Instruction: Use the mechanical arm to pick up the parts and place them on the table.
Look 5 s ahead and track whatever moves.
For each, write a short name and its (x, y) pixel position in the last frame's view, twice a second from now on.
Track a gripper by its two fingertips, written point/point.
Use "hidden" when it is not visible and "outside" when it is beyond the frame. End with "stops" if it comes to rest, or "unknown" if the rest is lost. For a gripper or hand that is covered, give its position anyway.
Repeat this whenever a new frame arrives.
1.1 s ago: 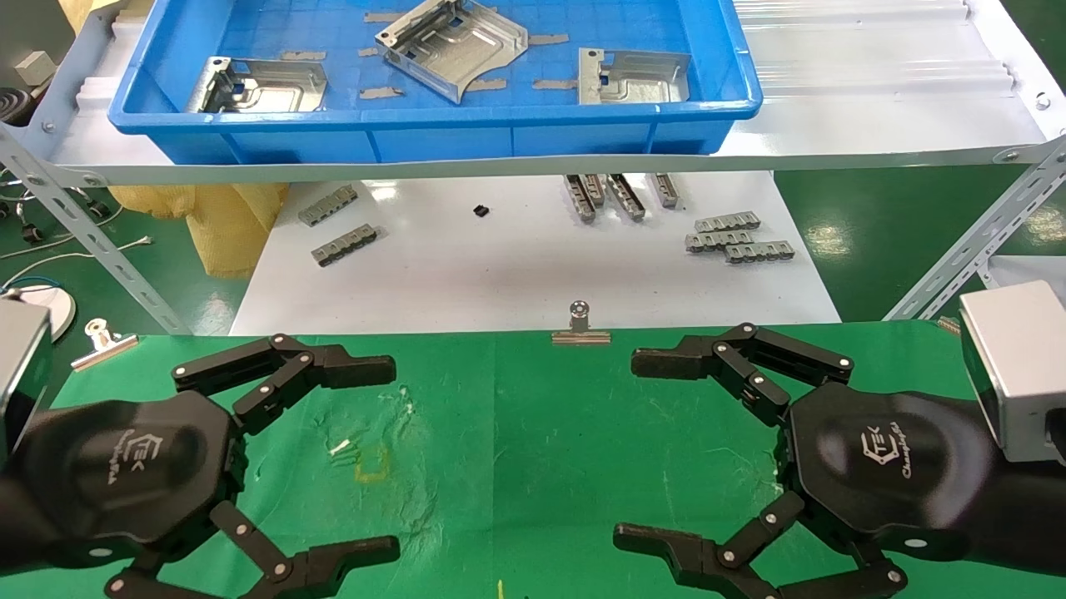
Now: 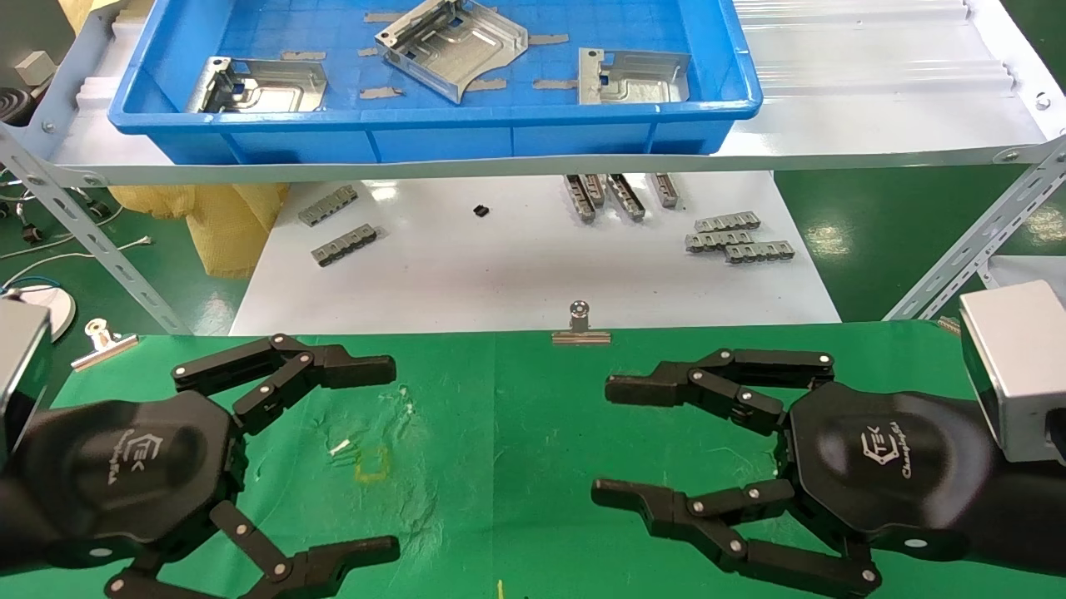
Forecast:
stamped metal bracket: (453, 43) (453, 43) (453, 43) (453, 43) (453, 43) (453, 43) (453, 43) (453, 44) (457, 43) (471, 37) (484, 53)
robot's left gripper: (392, 531)/(390, 384) (392, 531)/(390, 384) (392, 531)/(390, 384) (397, 418)/(385, 283) (456, 104)/(413, 26) outside (454, 19)/outside (456, 24)/outside (447, 25)/(422, 6) outside outside
robot's right gripper: (664, 486)/(666, 395) (654, 454)/(655, 419) (652, 440)/(653, 432) (652, 439)/(653, 433) (652, 439)/(653, 433) (652, 439)/(653, 433) (652, 439)/(653, 433) (653, 448)/(654, 425) (659, 475)/(662, 403) (674, 504)/(676, 384) (680, 513)/(681, 378)

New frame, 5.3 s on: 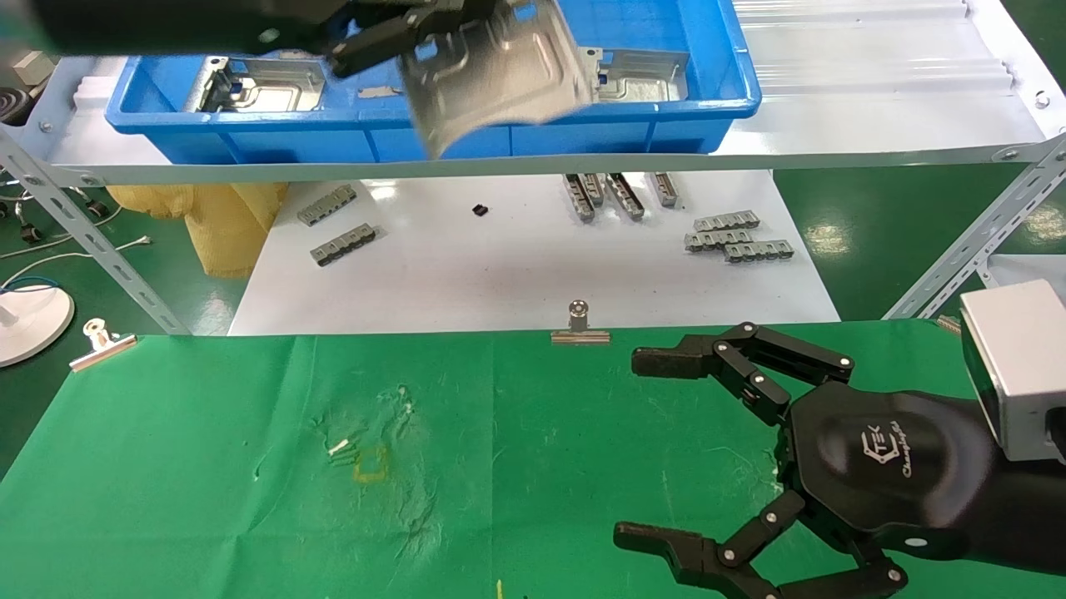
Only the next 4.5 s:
stamped metal bracket: (491, 63) (414, 327) (374, 449) (363, 454) (360, 447) stops
robot's left gripper: (481, 8)/outside (433, 270)/(433, 257) (396, 408)/(397, 396) (382, 415)/(383, 405) (385, 412)/(386, 395) (387, 426)/(386, 384) (391, 434)/(387, 366) (405, 426)/(393, 345) (407, 427)/(393, 335) (399, 464)/(389, 350)

